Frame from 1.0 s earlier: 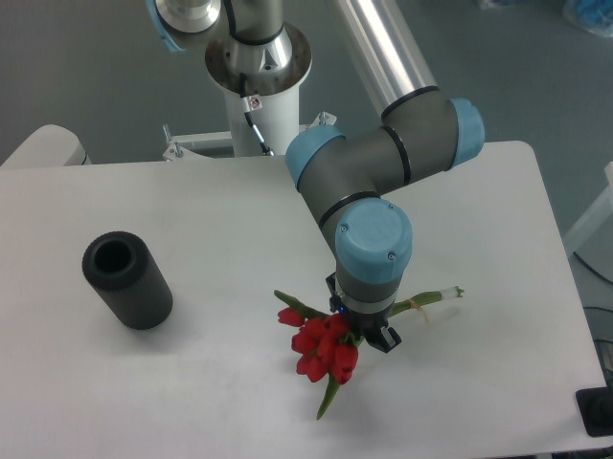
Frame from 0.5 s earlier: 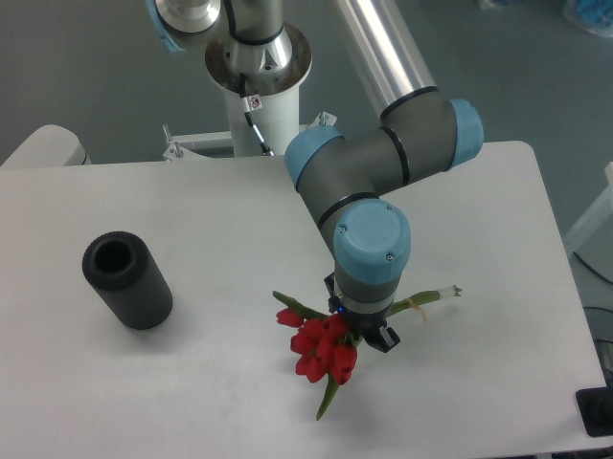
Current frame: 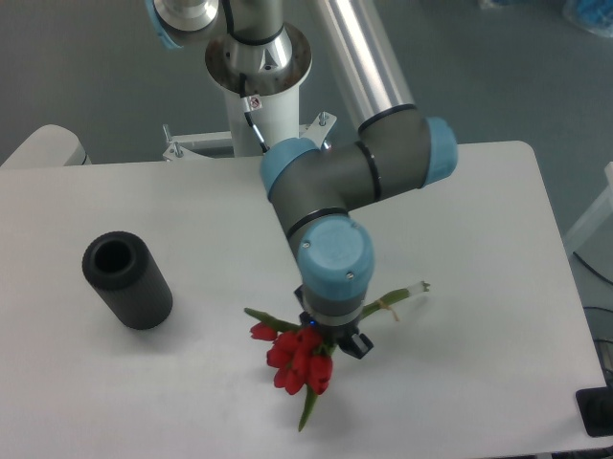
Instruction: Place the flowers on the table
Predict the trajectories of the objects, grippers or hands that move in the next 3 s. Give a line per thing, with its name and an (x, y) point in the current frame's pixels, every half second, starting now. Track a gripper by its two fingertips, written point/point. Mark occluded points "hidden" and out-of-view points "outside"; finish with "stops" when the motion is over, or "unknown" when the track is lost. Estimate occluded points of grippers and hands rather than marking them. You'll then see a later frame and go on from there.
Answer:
bouquet of red tulips: (320, 341) (274, 341) (265, 342) (271, 351) stops
gripper: (335, 340)/(330, 335) (290, 336)/(285, 332) (286, 341)/(273, 330) (302, 351)/(260, 317) (329, 351)/(290, 312) (385, 346)/(355, 298) (425, 345)/(398, 296)

